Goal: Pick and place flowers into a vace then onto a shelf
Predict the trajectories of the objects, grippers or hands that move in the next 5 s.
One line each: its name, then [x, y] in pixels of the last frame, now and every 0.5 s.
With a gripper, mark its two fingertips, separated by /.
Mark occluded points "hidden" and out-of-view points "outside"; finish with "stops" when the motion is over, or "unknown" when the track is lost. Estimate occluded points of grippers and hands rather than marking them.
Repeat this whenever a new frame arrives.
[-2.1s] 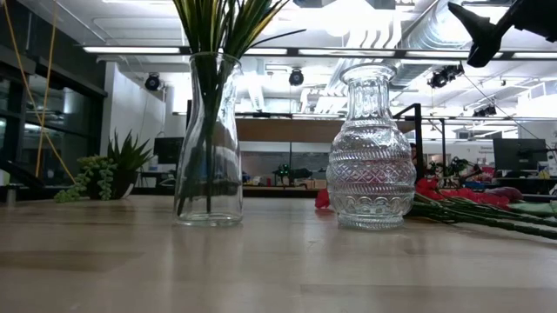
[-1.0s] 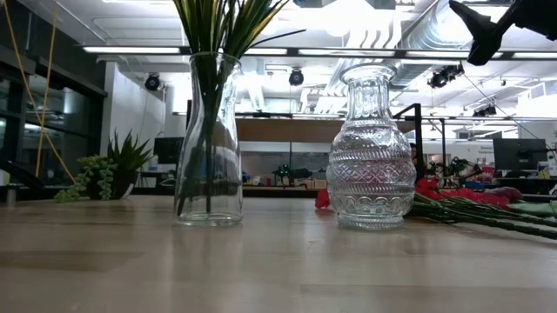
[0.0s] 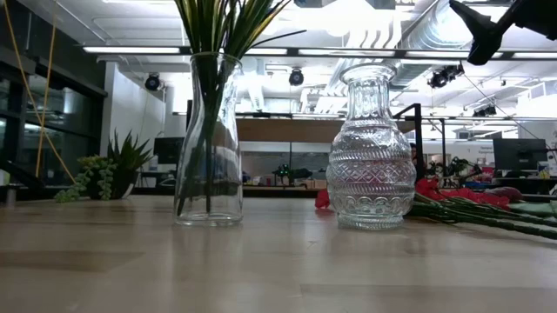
smooth clear glass vase: [211, 139] [211, 139] [211, 139] [206, 138] [202, 137] [202, 137] [202, 137] [197, 136] [194, 137] [194, 137] [190, 135]
bouquet with long green and yellow leaves: [216, 74] [216, 74] [216, 74] [211, 74] [207, 75] [206, 75] [206, 75] [201, 73] [198, 73] [198, 73] [194, 72]

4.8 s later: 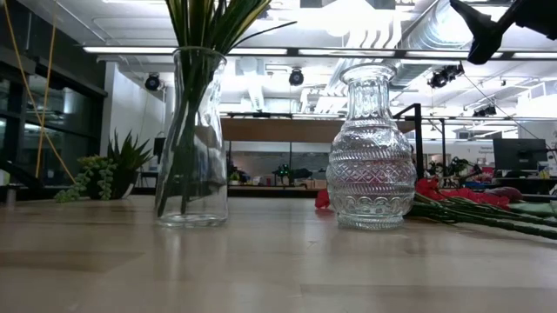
smooth clear glass vase: [194, 137] [183, 131] [184, 130] [184, 130] [185, 130] [185, 130] [181, 128] stops
bouquet with long green and yellow leaves: [198, 73] [186, 70] [189, 68] [190, 67] [191, 67] [191, 67] [187, 66] stops

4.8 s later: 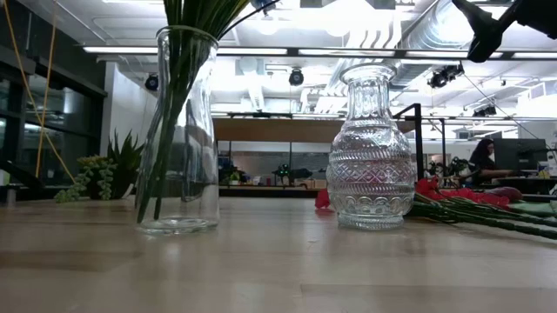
robot's right gripper: outside outside outside outside outside outside outside outside outside outside [550, 11]/[535, 55]

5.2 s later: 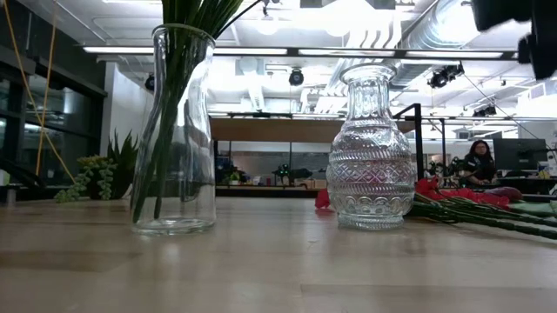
robot's right gripper: [544, 47]/[542, 83] [521, 102]/[542, 125] [523, 125]/outside [519, 159]/[553, 159] [519, 185]/outside [517, 189]/[555, 175] [509, 191]/[550, 179] [519, 205]/outside [521, 215]/[555, 200] [522, 216]/[542, 209] [523, 216]/[528, 214]

